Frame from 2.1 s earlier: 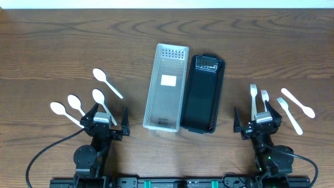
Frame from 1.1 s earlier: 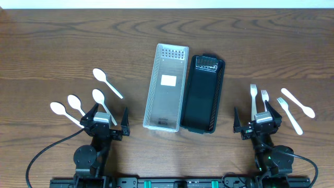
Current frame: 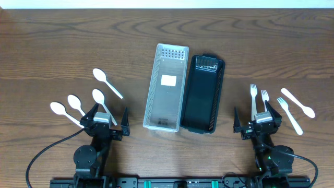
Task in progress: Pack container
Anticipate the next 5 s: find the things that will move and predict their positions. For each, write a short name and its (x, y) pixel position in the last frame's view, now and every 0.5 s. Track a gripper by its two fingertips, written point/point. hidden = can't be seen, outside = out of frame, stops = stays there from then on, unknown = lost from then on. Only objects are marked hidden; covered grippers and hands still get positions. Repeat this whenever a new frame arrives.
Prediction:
robot's left gripper: (97, 104)/(125, 108) (97, 104)/(125, 108) (94, 98)/(121, 98) (97, 76)/(124, 72) (119, 83)/(122, 83) (136, 92)/(136, 92) (141, 97)/(142, 97) (140, 103)/(140, 103) (138, 103)/(139, 103) (102, 89)/(129, 87) (96, 91)/(123, 88)
robot's right gripper: (235, 107)/(264, 101) (235, 107)/(263, 102) (241, 96)/(269, 95) (246, 75)/(269, 78) (240, 83)/(247, 84) (224, 79)/(229, 79) (221, 79)/(226, 79) (215, 76)/(220, 76) (214, 78)/(225, 78) (250, 78)/(276, 84) (246, 88)/(268, 94)

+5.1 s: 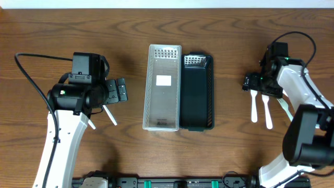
white plastic fork: (254, 103) (254, 103) (251, 103) (248, 103) (247, 103) (246, 103) (246, 103) (240, 93) (233, 82) (223, 80) (206, 90)
robot's right gripper: (244, 87)/(267, 93) (237, 87)/(259, 91) (238, 88)/(256, 92) (242, 89)/(251, 91) (244, 89)/(249, 90) (244, 89)/(249, 90) (244, 89)/(249, 90) (244, 89)/(249, 90) (244, 81)/(249, 82) (203, 59)/(208, 59) (190, 81)/(197, 81)

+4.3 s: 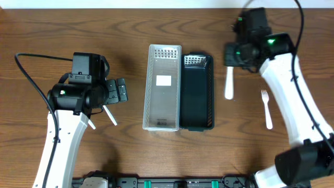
white plastic fork: (230, 75) (213, 86) (195, 97) (192, 99) stops
robot's right gripper: (226, 56)/(231, 56) (191, 75)/(196, 75) (187, 80)/(201, 78) (261, 48)/(284, 53) (265, 85)/(292, 92) (258, 92)/(281, 97) (251, 96)/(272, 100) (254, 97)/(268, 100) (255, 95)/(268, 97) (257, 96)/(266, 97) (259, 97)/(264, 97)

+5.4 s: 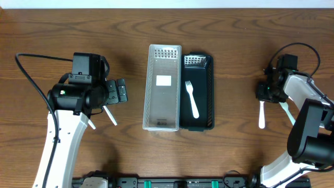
white plastic fork: (261, 109) (249, 98) (212, 73) (204, 89) (201, 96) stops
robot's right gripper: (259, 96)/(264, 97) (250, 78)/(255, 78) (199, 60)/(204, 59) (190, 80)/(201, 78) (196, 58)/(223, 54) (289, 76)/(324, 87) (293, 95)/(323, 106) (278, 105)/(304, 107) (274, 108)/(297, 106) (272, 109)/(292, 106) (277, 108)/(288, 106)

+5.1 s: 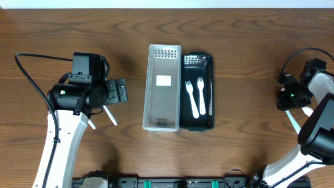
pale green plastic fork: (290, 116) (283, 111) (275, 106) (250, 78) (215, 76) (205, 91) (199, 100) stops
robot's right gripper: (278, 107)/(288, 106) (280, 107)/(286, 106) (275, 103)/(280, 102) (246, 62)/(251, 62) (200, 67)/(206, 68) (190, 85)/(201, 85) (191, 61)/(206, 61) (307, 45)/(316, 73) (322, 86)/(319, 110) (319, 96)/(315, 117) (315, 98)/(313, 118)

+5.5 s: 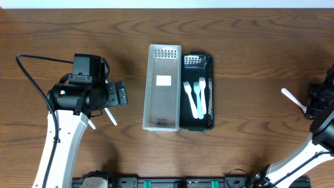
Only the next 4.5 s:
white plastic spoon: (299, 103) (298, 103) (298, 104) (297, 105) (296, 107) (284, 103) (241, 83) (206, 80) (190, 91) (185, 91)
robot's right gripper: (313, 100)/(311, 119) (312, 103)/(310, 118) (311, 107)/(310, 117) (311, 109)/(310, 116) (311, 109)/(311, 115) (303, 103)/(306, 109) (264, 42)/(271, 46) (201, 65)/(208, 66) (190, 77)/(201, 77) (202, 53)/(224, 53)

